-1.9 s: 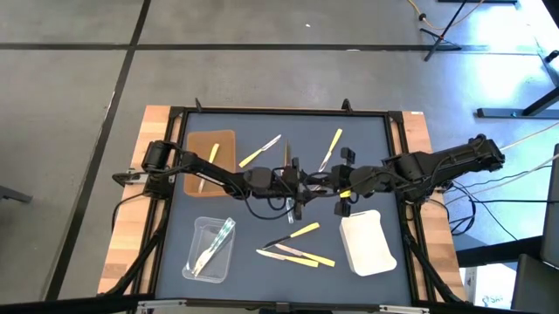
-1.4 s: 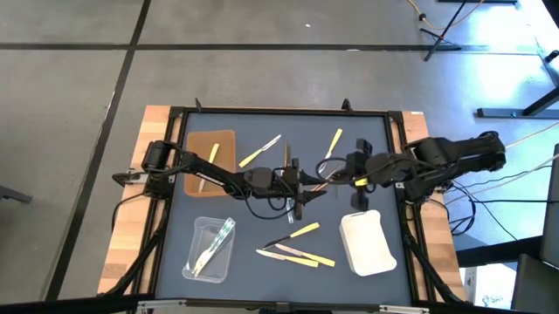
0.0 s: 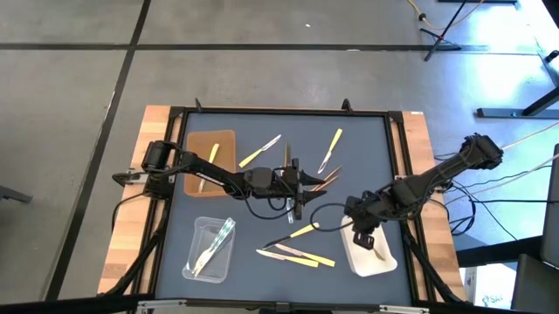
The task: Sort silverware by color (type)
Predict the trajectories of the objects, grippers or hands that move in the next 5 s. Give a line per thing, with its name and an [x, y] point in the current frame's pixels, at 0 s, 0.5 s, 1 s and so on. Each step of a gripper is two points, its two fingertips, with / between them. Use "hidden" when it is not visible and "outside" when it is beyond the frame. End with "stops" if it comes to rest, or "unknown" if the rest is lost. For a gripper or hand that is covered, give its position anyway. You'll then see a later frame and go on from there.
robot's left gripper: [325, 183]/[326, 191] [325, 183]/[326, 191] [325, 183]/[326, 191] [325, 183]/[326, 191] [325, 185]/[326, 192] [327, 195]/[328, 203] [320, 206]/[321, 214] [306, 217]/[307, 225] [305, 222]/[306, 231] [304, 231]/[305, 239] [306, 223]/[307, 230]
robot's right gripper: [353, 229]/[353, 229] [352, 227]/[353, 226] [352, 227]/[353, 226] [351, 228]/[352, 222] [352, 230]/[354, 224] [352, 222]/[353, 215] [359, 179]/[361, 172] [361, 169]/[364, 162] [355, 168]/[358, 161] [350, 169]/[353, 162] [350, 169]/[353, 162]

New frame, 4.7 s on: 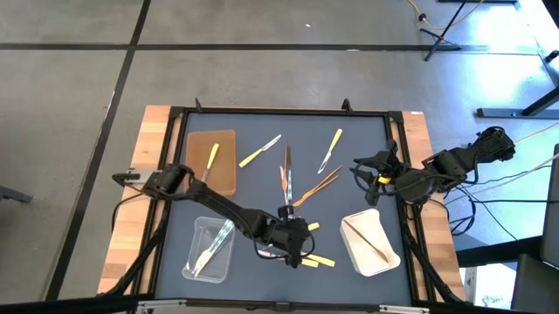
yellow-handled knife: [292, 235] [292, 235] [292, 235] [292, 235] [295, 236] [305, 232] [287, 201] [235, 159] [226, 161] [217, 163] [216, 166]
robot's left gripper: [304, 230]/[305, 238] [306, 224]/[308, 232] [303, 228]/[305, 235] [304, 228]/[305, 232] [305, 228]/[306, 231] [322, 232]/[323, 235] [295, 194]/[296, 198] [242, 151]/[245, 154] [221, 145]/[223, 147] [225, 149]/[227, 150] [223, 155]/[225, 156]
robot's right gripper: [350, 169]/[353, 162] [350, 169]/[353, 162] [350, 169]/[353, 162] [350, 169]/[353, 162] [350, 169]/[353, 162] [350, 169]/[353, 162] [350, 169]/[353, 162] [350, 167]/[354, 160] [350, 167]/[354, 159] [353, 157]/[357, 151] [353, 157]/[357, 150]

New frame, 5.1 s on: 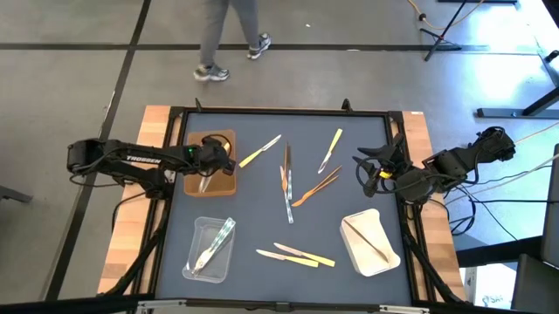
robot's right gripper: [353, 157]/[357, 150] [352, 153]/[357, 146] [345, 137]/[351, 132] [332, 121]/[338, 117] [332, 117]/[338, 116] [334, 130]/[339, 129] [334, 134]/[340, 134] [334, 136]/[340, 137] [334, 136]/[339, 138] [333, 141]/[339, 143] [330, 145]/[335, 147]

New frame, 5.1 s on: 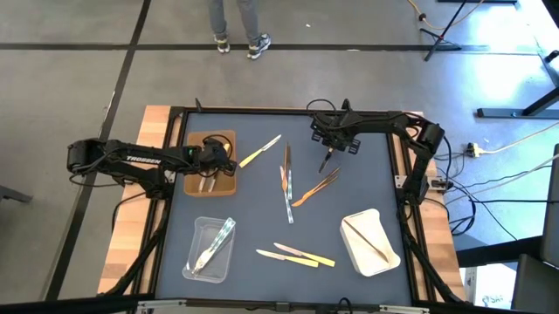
yellow-handled knife: [330, 151] [330, 151] [331, 151] [328, 150] [320, 148] [304, 150] [289, 154] [275, 159] [263, 168] [258, 171] [257, 172]
robot's left gripper: [224, 157]/[228, 159] [224, 157]/[228, 159] [224, 157]/[228, 159] [229, 154]/[233, 156] [230, 155]/[234, 157] [230, 155]/[234, 157] [231, 158]/[235, 160] [233, 152]/[236, 153] [245, 152]/[247, 154] [247, 161]/[248, 163] [248, 158]/[250, 160]
robot's right gripper: [330, 145]/[335, 147] [332, 146]/[334, 147] [332, 146]/[333, 146] [328, 141]/[329, 141] [318, 140]/[319, 140] [290, 135]/[291, 135] [278, 144]/[278, 144] [272, 153]/[273, 152] [259, 163]/[259, 162] [253, 168]/[253, 168] [253, 169]/[253, 168]

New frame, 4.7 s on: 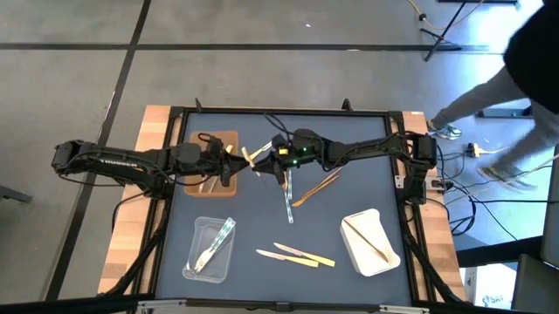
yellow-handled knife: [257, 172] [257, 172] [258, 173] [258, 174] [258, 174] [258, 174] [254, 171] [242, 166] [226, 162] [216, 163] [210, 164]
robot's left gripper: [248, 160]/[249, 163] [248, 156]/[249, 159] [249, 157]/[250, 160] [252, 160]/[254, 165] [253, 161]/[254, 163] [253, 160]/[254, 163] [252, 161]/[253, 163] [242, 158]/[243, 159] [215, 143]/[217, 145] [206, 145]/[209, 147] [217, 149]/[220, 151]
robot's right gripper: [253, 169]/[253, 168] [253, 169]/[253, 168] [253, 170]/[253, 170] [253, 171]/[253, 170] [253, 171]/[253, 170] [253, 170]/[253, 168] [257, 172]/[256, 168] [263, 156]/[262, 151] [279, 163]/[279, 156] [289, 182]/[290, 173] [289, 189]/[290, 180]

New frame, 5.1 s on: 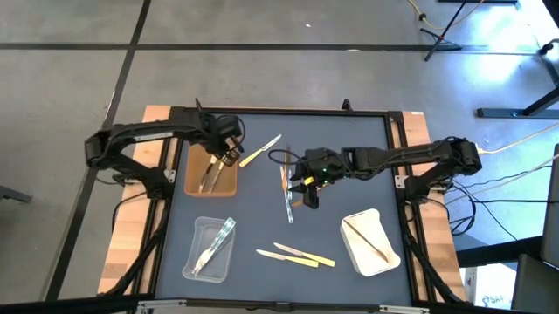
robot's left gripper: [220, 150]/[223, 152] [222, 150]/[224, 152] [226, 147]/[229, 149] [226, 146]/[230, 149] [225, 145]/[231, 150] [226, 145]/[231, 150] [226, 145]/[231, 150] [229, 143]/[235, 148] stops
robot's right gripper: [290, 189]/[290, 180] [290, 189]/[291, 180] [290, 189]/[291, 180] [290, 189]/[291, 180] [290, 189]/[291, 180] [295, 191]/[295, 182] [308, 182]/[309, 173] [310, 192]/[310, 183] [309, 197]/[309, 188] [319, 195]/[319, 186] [324, 187]/[324, 179]

